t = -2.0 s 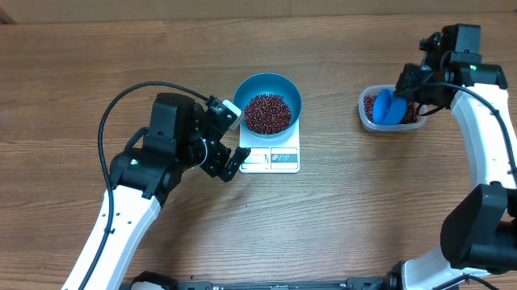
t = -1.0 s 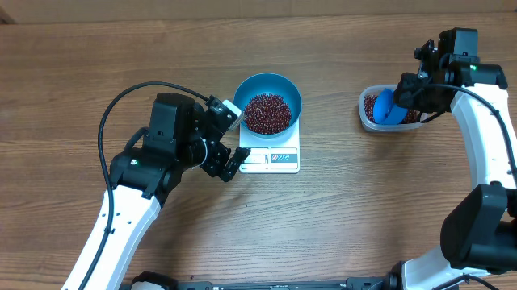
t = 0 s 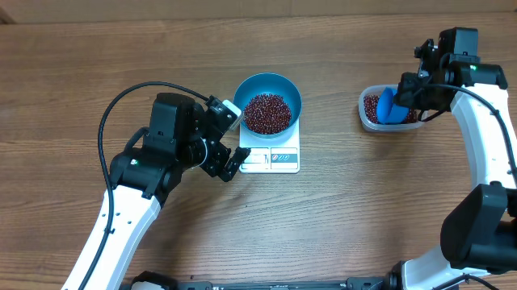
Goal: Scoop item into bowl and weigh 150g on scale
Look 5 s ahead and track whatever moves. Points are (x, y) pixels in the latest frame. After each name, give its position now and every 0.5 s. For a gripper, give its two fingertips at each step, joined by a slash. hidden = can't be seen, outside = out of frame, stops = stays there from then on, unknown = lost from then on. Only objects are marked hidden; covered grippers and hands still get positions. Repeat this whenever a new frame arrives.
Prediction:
blue plastic scoop: (393, 106) (397, 100) (399, 100) (388, 103) (382, 104) (381, 104) (401, 105) (406, 109) (390, 107) (385, 106) (392, 106)
robot's right gripper: (402, 95)/(402, 95) (403, 86)/(403, 86) (401, 86)/(401, 86) (385, 92)/(385, 92) (380, 92)/(380, 92) (380, 90)/(380, 90) (398, 87)/(398, 87) (397, 94)/(397, 94) (388, 95)/(388, 95) (383, 95)/(383, 95) (402, 95)/(402, 95)

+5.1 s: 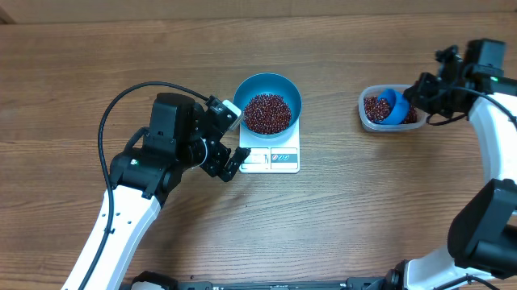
blue plastic scoop: (394, 106) (402, 105) (395, 104) (400, 99) (379, 91) (338, 85) (298, 79) (281, 82) (273, 82) stops
robot's right gripper: (407, 95)/(407, 95) (420, 94)/(420, 94) (415, 93)/(415, 93) (422, 89)/(422, 89) (419, 81)/(419, 81) (374, 72)/(374, 72) (319, 68)/(319, 68) (297, 74)/(297, 74) (286, 77)/(286, 77) stops

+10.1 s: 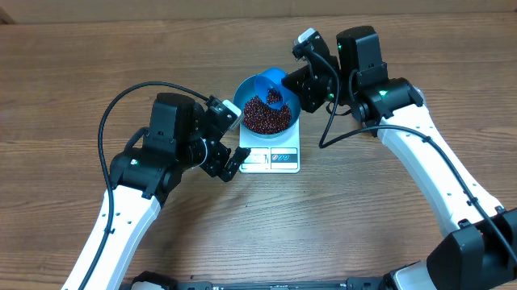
blue plastic scoop: (274, 87) (275, 79) (293, 71) (329, 72) (386, 78) (405, 83) hidden hidden hidden (275, 85) (272, 91)
robot's right gripper: (287, 80)/(287, 80) (291, 69)/(291, 69) (318, 59)/(318, 59) (357, 49)/(357, 49) (408, 68)/(408, 68) (415, 77)/(415, 77) (415, 76)/(416, 76) (370, 56)/(370, 55) (305, 75)/(305, 75) (283, 81)/(283, 81) (277, 89)/(277, 89)

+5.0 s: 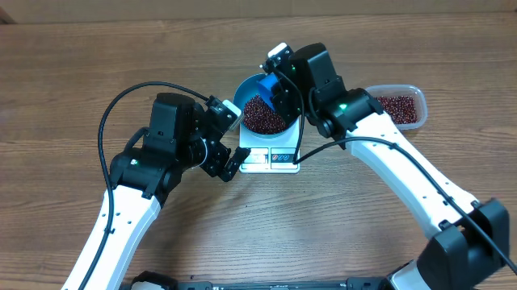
blue plastic scoop: (271, 91) (270, 102) (264, 109) (255, 97) (259, 94) (263, 91) (263, 91) (267, 91) (267, 90) (264, 98) (257, 109)
robot's right gripper: (277, 89)/(277, 89) (277, 99)/(277, 99) (270, 106)/(270, 106) (262, 93)/(262, 92) (265, 91)/(265, 91) (270, 87)/(270, 87) (271, 88)/(271, 88) (275, 89)/(275, 89) (275, 88)/(275, 88) (271, 93)/(271, 93) (272, 93)/(272, 93)

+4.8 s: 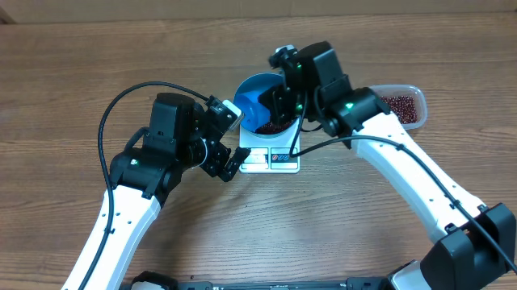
blue plastic scoop: (254, 110) (261, 106) (292, 87) (319, 84) (307, 90) (289, 95) (278, 98) (279, 99) (270, 105) (269, 102) (270, 95)
robot's right gripper: (265, 98)/(265, 98) (274, 93)/(274, 93) (309, 75)/(309, 75) (360, 67)/(360, 67) (312, 85)/(312, 85) (298, 83)/(298, 83) (288, 88)/(288, 88) (287, 90)/(287, 90) (275, 99)/(275, 99) (274, 98)/(274, 98) (278, 87)/(278, 87)

